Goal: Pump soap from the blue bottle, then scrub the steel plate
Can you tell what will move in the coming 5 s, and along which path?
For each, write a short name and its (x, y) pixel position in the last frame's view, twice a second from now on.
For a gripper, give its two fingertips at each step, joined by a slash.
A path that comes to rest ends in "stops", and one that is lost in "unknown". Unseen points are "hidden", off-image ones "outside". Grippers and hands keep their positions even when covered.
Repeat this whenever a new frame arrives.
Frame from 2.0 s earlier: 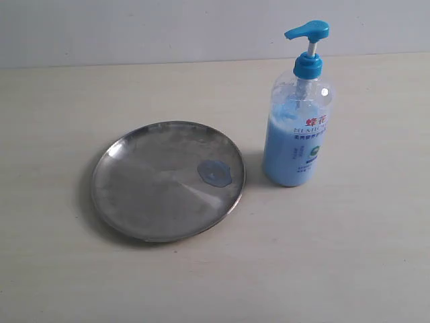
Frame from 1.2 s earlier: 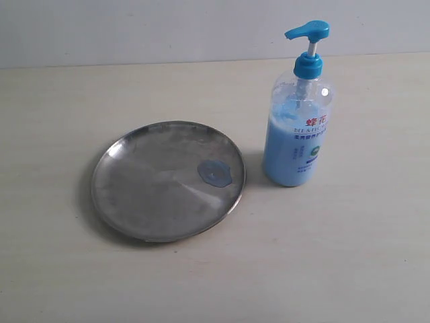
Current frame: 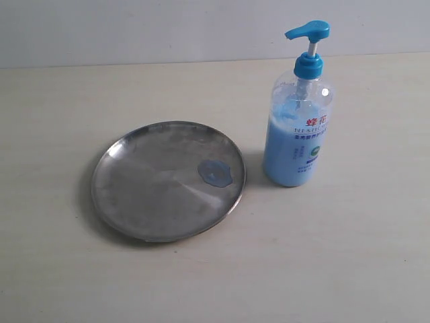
blue soap pump bottle: (298, 116) (298, 116) (298, 116) (298, 116) (298, 115) (297, 113) (297, 113) (297, 113) (296, 112) (292, 106) (279, 96)
right gripper: outside (396, 143)/(406, 135) (339, 163)/(351, 153) (309, 157)/(335, 144) (289, 148)/(327, 132) (283, 134)/(330, 119) (277, 138)/(336, 120) (270, 149)/(327, 135) (268, 142)/(322, 131) (264, 132)/(316, 123) (253, 120)/(304, 113)

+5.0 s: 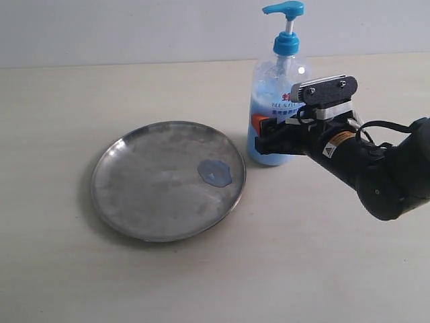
blue soap pump bottle: (279, 96) (256, 100) (258, 96) (255, 96) (250, 95) (246, 96) (245, 98) (246, 95) stops
left gripper: outside outside outside outside outside outside outside (10, 40)/(9, 35) (128, 17)/(128, 12) outside (214, 1)/(215, 0)
right gripper: (253, 120)/(304, 113) (232, 124)/(284, 112) (234, 122)/(285, 108) (233, 122)/(283, 106) (230, 122)/(279, 104) (228, 122)/(277, 103) (227, 122)/(275, 104) (228, 119)/(275, 101) stops

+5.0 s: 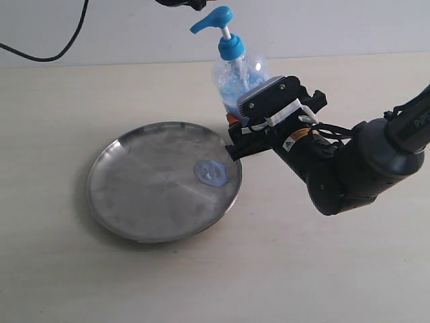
left gripper: (214, 1)/(215, 0) (218, 9)/(220, 7) (218, 9)/(220, 7) (219, 8)/(221, 6) (216, 10)/(219, 7) (213, 12)/(216, 9) (215, 14)/(218, 11) (214, 29)/(217, 26) (201, 61)/(205, 58) (178, 59)/(182, 55) (163, 48)/(167, 44)

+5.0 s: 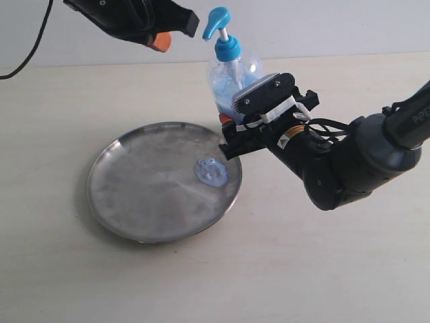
left gripper: (163, 48)/(167, 44) (205, 23)/(208, 17) (221, 31)/(224, 26) (213, 37)/(216, 32) outside outside (214, 5)/(216, 2) (220, 9)/(222, 5) (216, 11)/(219, 7) stops

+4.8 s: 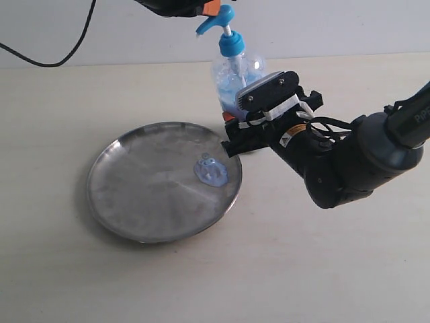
blue soap pump bottle: (242, 90) (243, 90) (246, 89) (246, 89) (247, 88) (249, 87) (266, 84) (276, 85) (281, 87) stops
right gripper: (224, 114)/(272, 98) (224, 114)/(272, 98) (226, 113)/(275, 98) (226, 113)/(275, 98) (228, 112)/(277, 98) (229, 112)/(278, 98) (241, 106)/(292, 100) (249, 104)/(300, 101) (251, 105)/(308, 98) (264, 113)/(312, 102) (287, 128)/(321, 118)

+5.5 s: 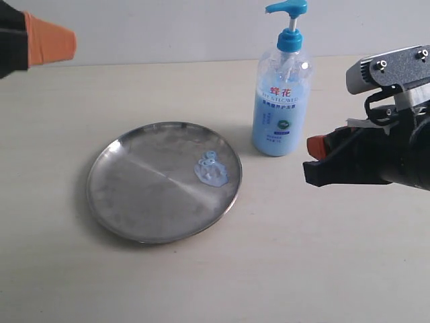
left gripper: (74, 48)/(74, 42) (148, 123)/(149, 118) (188, 145)/(190, 140) (207, 152)/(210, 148) (217, 159)/(220, 157) (216, 164)/(219, 163) (210, 164)/(214, 162) (209, 171)/(214, 169) (211, 177)/(215, 175) stops
right gripper: (308, 147)/(333, 139) (305, 147)/(325, 138) (313, 143)/(328, 135) (318, 141)/(330, 132) stops

